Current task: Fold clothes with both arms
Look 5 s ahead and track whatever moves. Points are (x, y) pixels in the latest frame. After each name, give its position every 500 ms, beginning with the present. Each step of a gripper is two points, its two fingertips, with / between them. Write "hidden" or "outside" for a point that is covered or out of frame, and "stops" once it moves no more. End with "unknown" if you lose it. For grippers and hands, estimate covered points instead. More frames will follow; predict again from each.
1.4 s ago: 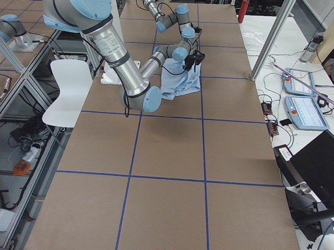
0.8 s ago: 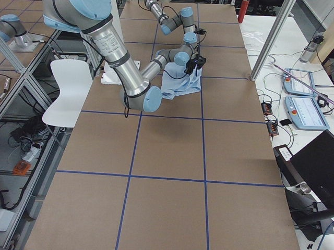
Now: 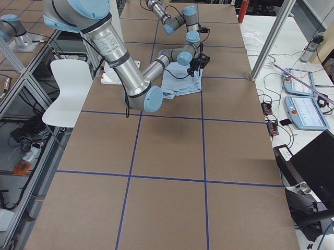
robot's left gripper: (197, 57)/(200, 57) (201, 44)/(207, 46) (205, 29)/(209, 32) (208, 8)/(208, 12) outside outside outside outside stops
robot's right gripper: (196, 72)/(193, 76) (199, 67)/(193, 76) (209, 75)/(207, 85) (221, 100)/(224, 111) (210, 132)/(215, 146) (192, 151)/(194, 169) (187, 156)/(187, 174) (185, 150)/(182, 168) (183, 150)/(180, 167) (181, 152)/(178, 170) (181, 152)/(178, 170)

